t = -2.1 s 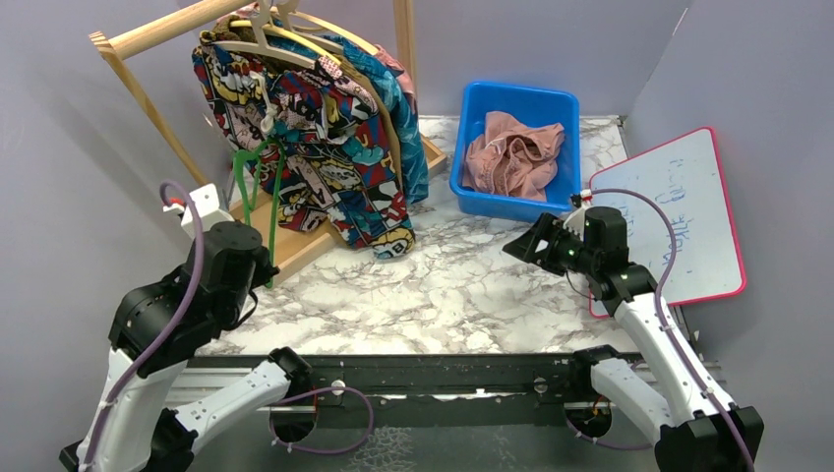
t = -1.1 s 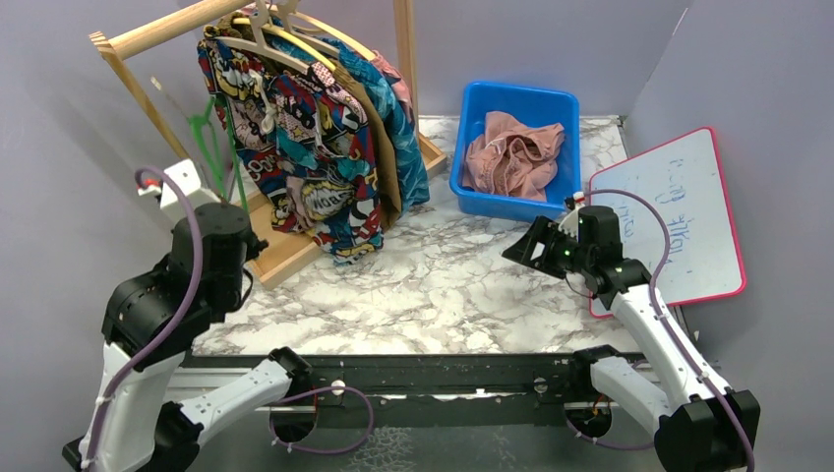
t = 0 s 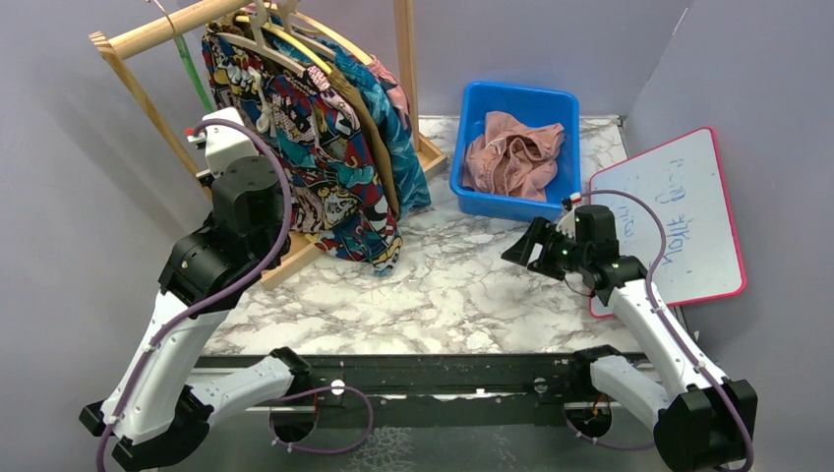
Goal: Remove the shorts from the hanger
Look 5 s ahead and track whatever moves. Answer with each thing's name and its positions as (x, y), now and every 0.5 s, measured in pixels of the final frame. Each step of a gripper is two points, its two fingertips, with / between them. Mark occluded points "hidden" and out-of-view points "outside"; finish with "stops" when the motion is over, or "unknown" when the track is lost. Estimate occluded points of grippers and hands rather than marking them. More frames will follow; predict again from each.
green hanger: (203, 98) (212, 98) (207, 102) (207, 113) (212, 106) (215, 111) stops
robot's left gripper: (238, 168)/(238, 167) (242, 163)/(243, 163) (234, 164)/(234, 163) (227, 180)/(233, 177) (224, 185)/(261, 171) (238, 157)/(289, 146) (318, 135)/(357, 127) (332, 182)/(368, 179) (351, 244)/(380, 252) (350, 254)/(379, 265) (344, 247)/(375, 258)
robot's right gripper: (505, 255)/(528, 265) (504, 255)/(527, 266) (504, 256)/(528, 266) (503, 256)/(526, 265) (502, 256)/(526, 265) (503, 255)/(526, 263) (502, 256)/(525, 264) (481, 217)/(493, 207) (399, 170)/(408, 154) (350, 132)/(359, 119) (319, 142)/(327, 130)

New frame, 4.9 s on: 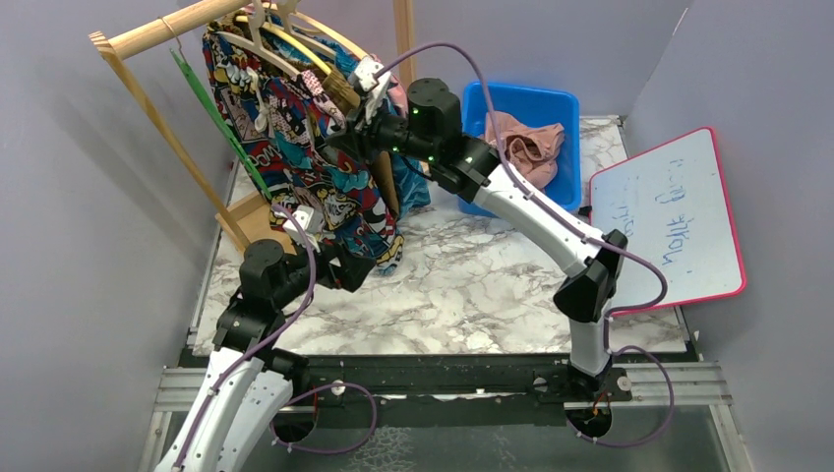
comic-print shorts: (308, 154) (306, 154) (303, 153) (299, 152) (310, 160) (340, 196) (390, 242) (418, 275) (420, 291) (418, 299) (419, 302)
beige hanger: (265, 63) (263, 63) (258, 64) (257, 61) (278, 77) (331, 140) (406, 200) (436, 239) (418, 266) (405, 274) (399, 270)
robot's left gripper: (344, 248)/(375, 259) (343, 247)/(374, 257) (344, 247)/(375, 257) (342, 246)/(373, 257) (341, 245)/(372, 258) (342, 245)/(372, 259) (349, 245)/(377, 263) (350, 246)/(378, 264) (367, 242)/(387, 256) (391, 254)/(408, 261) (396, 247)/(403, 249)
robot's right gripper: (324, 141)/(331, 131) (314, 119)/(323, 109) (315, 116)/(316, 114) (311, 109)/(312, 108) (324, 112)/(326, 111) (394, 186)/(395, 185) (484, 250)/(485, 249) (508, 282)/(509, 282) (480, 299)/(481, 298) (463, 299)/(464, 298) (458, 296)/(459, 295)

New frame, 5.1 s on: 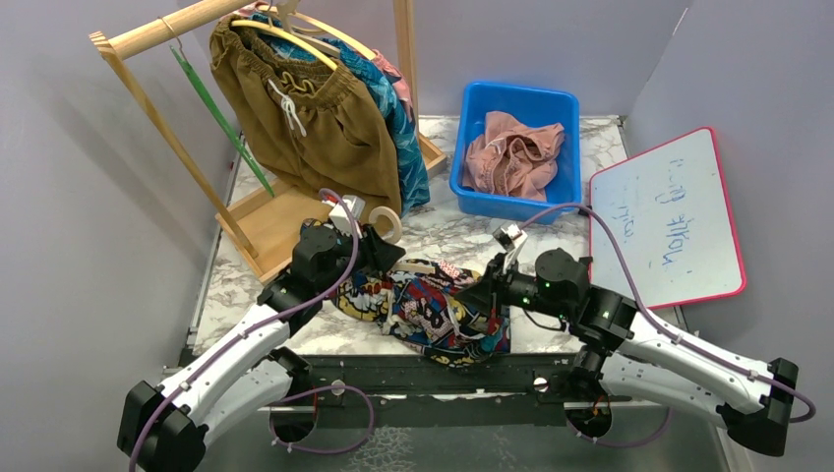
beige hanger: (397, 269) (397, 263) (398, 263) (398, 260) (396, 259) (396, 253) (395, 248) (394, 249) (394, 253) (394, 259) (394, 265)
robot's left gripper: (397, 247)/(404, 249) (398, 242)/(402, 243) (398, 242)/(402, 242) (395, 234)/(400, 235) (389, 237)/(394, 237) (373, 229)/(378, 228) (367, 228)/(372, 228) (368, 231)/(373, 231) (369, 233)/(374, 233) (372, 234)/(377, 234) (372, 239)/(377, 239)
robot's right gripper: (456, 293)/(457, 293) (454, 284)/(470, 268) (439, 271)/(446, 264) (449, 266)/(456, 260) (451, 265)/(452, 264) (506, 240)/(507, 240) (490, 264)/(491, 264) (472, 275)/(481, 270) (454, 279)/(479, 260) (453, 270)/(455, 267) (449, 284)/(450, 282)

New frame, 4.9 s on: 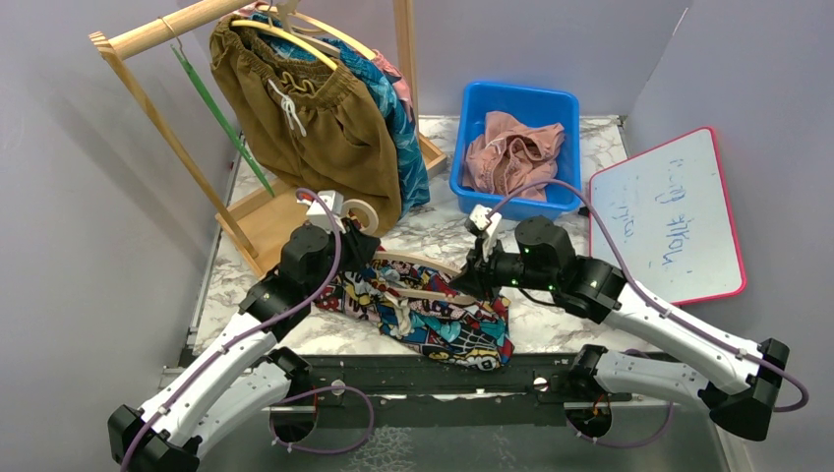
comic-print shorts: (418, 308) (416, 305) (412, 303) (402, 300) stops
beige hanger: (394, 265) (396, 266) (396, 271) (390, 267) (395, 262) (396, 265) (413, 270) (422, 226) (378, 198) (332, 164) (294, 114)
robot's left gripper: (372, 238)/(377, 238) (362, 241)/(386, 240) (347, 254)/(380, 248) (322, 256)/(358, 246) (333, 266)/(368, 258) (360, 261)/(360, 261) (330, 258)/(330, 258) (331, 259)/(350, 254) (308, 247)/(346, 243) (347, 251)/(377, 263) (353, 249)/(381, 268)
robot's right gripper: (449, 283)/(452, 279) (455, 279)/(456, 279) (455, 281)/(455, 280) (449, 278)/(450, 277) (453, 276)/(453, 275) (452, 281)/(452, 281) (479, 289)/(479, 288) (491, 261)/(492, 260) (443, 232)/(443, 231) (406, 197)/(406, 196) (361, 147)/(362, 146)

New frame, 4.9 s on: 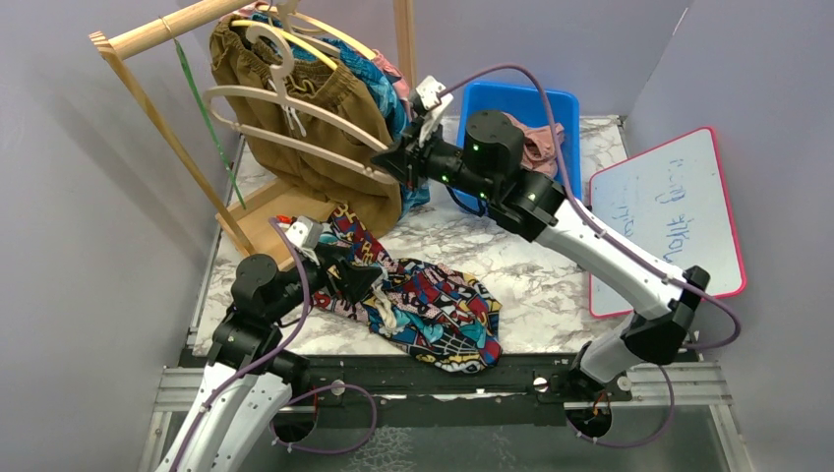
comic-print shorts: (405, 299) (405, 299) (405, 299) (405, 299) (405, 299) (405, 299) (405, 299) (406, 301) (419, 305) (489, 233) (473, 275)
beige hanger: (297, 121) (279, 85) (264, 78) (252, 79) stops
robot's right gripper: (371, 157)/(372, 156) (338, 116)/(339, 115) (324, 123)/(325, 122) (310, 126)/(312, 125) (316, 166)/(337, 144) (403, 238)/(432, 211) (410, 295)/(431, 264) (386, 305)/(399, 275) (427, 290)/(428, 290) (497, 211)/(498, 210) (456, 263)/(458, 261)

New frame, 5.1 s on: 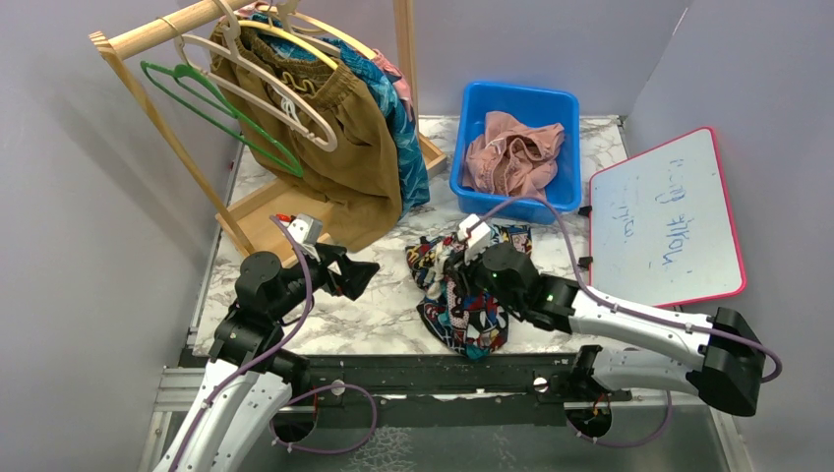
comic-print shorts: (469, 284) (467, 287) (456, 274) (486, 252) (499, 219) (506, 166) (515, 105) (507, 149) (503, 155) (503, 150) (506, 157)
robot's right gripper: (446, 268)/(459, 258) (443, 284)/(477, 268) (448, 271)/(453, 270) (489, 239)/(492, 239) (515, 204)/(518, 204) (516, 143)/(519, 143) (535, 67)/(537, 67) (512, 161)/(514, 161) (510, 144)/(512, 144) (485, 163)/(492, 163) (484, 147)/(514, 147)

